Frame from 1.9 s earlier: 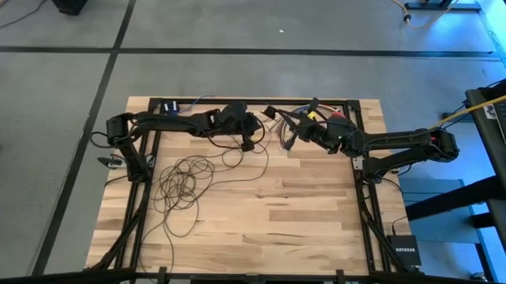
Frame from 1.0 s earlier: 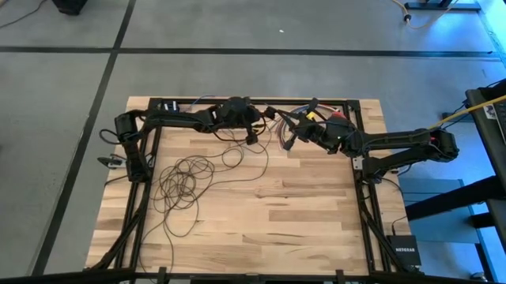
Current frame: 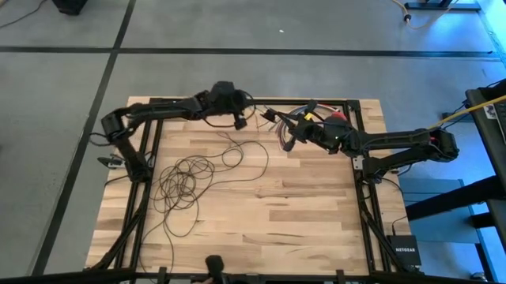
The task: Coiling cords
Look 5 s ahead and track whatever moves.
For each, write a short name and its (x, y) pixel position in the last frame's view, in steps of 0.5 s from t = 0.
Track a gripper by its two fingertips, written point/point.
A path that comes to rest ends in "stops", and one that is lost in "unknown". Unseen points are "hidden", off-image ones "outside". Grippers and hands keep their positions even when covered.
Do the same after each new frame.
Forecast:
robot's left gripper: (249, 105)/(249, 105) (238, 92)/(238, 92) (247, 102)/(247, 102) (272, 123)/(272, 123) (275, 122)/(275, 122) (279, 125)/(279, 125) (277, 122)/(277, 122) (269, 121)/(269, 121) (267, 123)/(267, 123) (268, 122)/(268, 123) (277, 131)/(278, 138)
robot's right gripper: (277, 114)/(277, 114) (275, 116)/(275, 116) (274, 106)/(274, 106) (272, 100)/(272, 100) (270, 101)/(270, 101) (269, 105)/(269, 105) (268, 104)/(268, 103) (271, 106)/(272, 106) (282, 101)/(282, 101) stops

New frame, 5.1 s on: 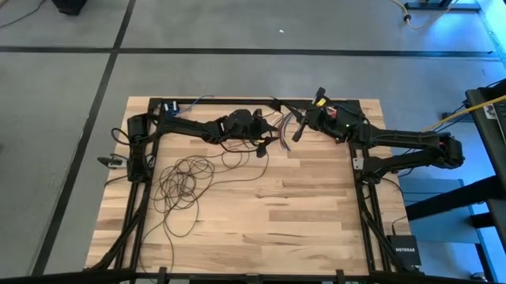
robot's left gripper: (279, 130)/(280, 137) (279, 129)/(280, 136) (279, 132)/(280, 133) (267, 122)/(267, 122) (252, 100)/(252, 100) (241, 83)/(242, 84) (259, 105)/(259, 105) (276, 116)/(276, 117) stops
robot's right gripper: (283, 103)/(283, 103) (283, 103)/(283, 103) (282, 106)/(282, 106) (281, 107)/(281, 107) (281, 108)/(281, 107) (281, 108)/(282, 108) (279, 101)/(279, 101) (279, 98)/(279, 98) (277, 99)/(277, 98) (274, 102)/(274, 102) (271, 105)/(271, 105)

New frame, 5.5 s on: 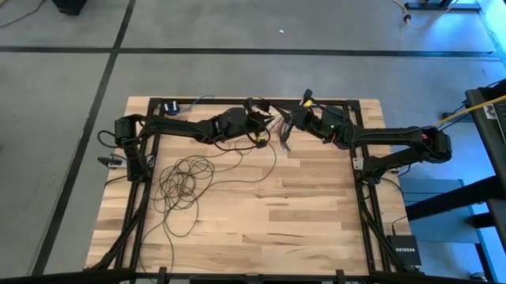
robot's left gripper: (273, 117)/(274, 118) (268, 123)/(268, 124) (266, 124)/(267, 130) (269, 130)/(269, 134) (267, 138)/(267, 142) (270, 137)/(270, 141) (267, 135)/(268, 139) (271, 140)/(271, 144) (272, 137)/(272, 141) (273, 138)/(273, 138) (268, 132)/(268, 132)

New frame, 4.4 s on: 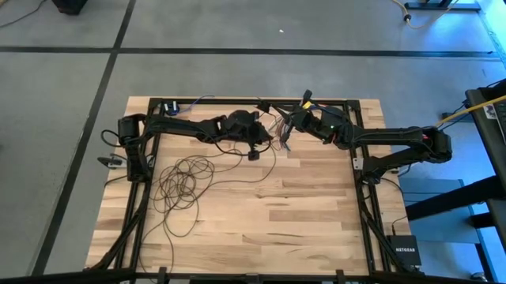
robot's left gripper: (272, 138)/(272, 139) (268, 132)/(268, 132) (269, 134)/(269, 136) (270, 132)/(270, 137) (272, 135)/(272, 137) (266, 127)/(266, 127) (251, 105)/(251, 105) (236, 85)/(236, 85) (249, 103)/(249, 103) (272, 124)/(272, 124) (280, 122)/(280, 122)

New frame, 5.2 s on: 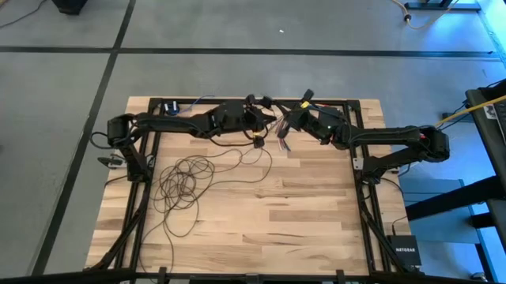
robot's left gripper: (276, 119)/(276, 120) (268, 116)/(268, 116) (265, 117)/(265, 118) (257, 127)/(257, 128) (243, 142)/(243, 143) (237, 148)/(237, 149) (237, 136)/(238, 137) (229, 134)/(230, 141) (249, 128)/(250, 136) (277, 125)/(280, 132) (276, 122)/(279, 127)

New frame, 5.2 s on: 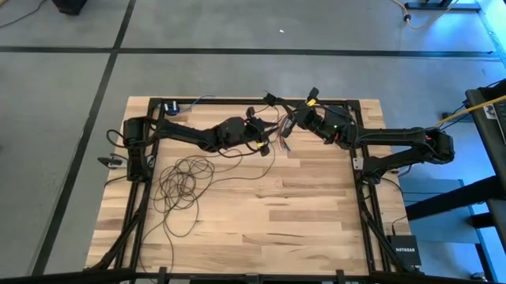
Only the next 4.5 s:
robot's left gripper: (278, 124)/(279, 127) (265, 113)/(266, 113) (246, 89)/(246, 89) (244, 86)/(244, 86) (260, 106)/(260, 106) (275, 112)/(275, 112) (276, 112)/(278, 119) (275, 127)/(276, 135) (267, 121)/(268, 129) (266, 123)/(267, 131)

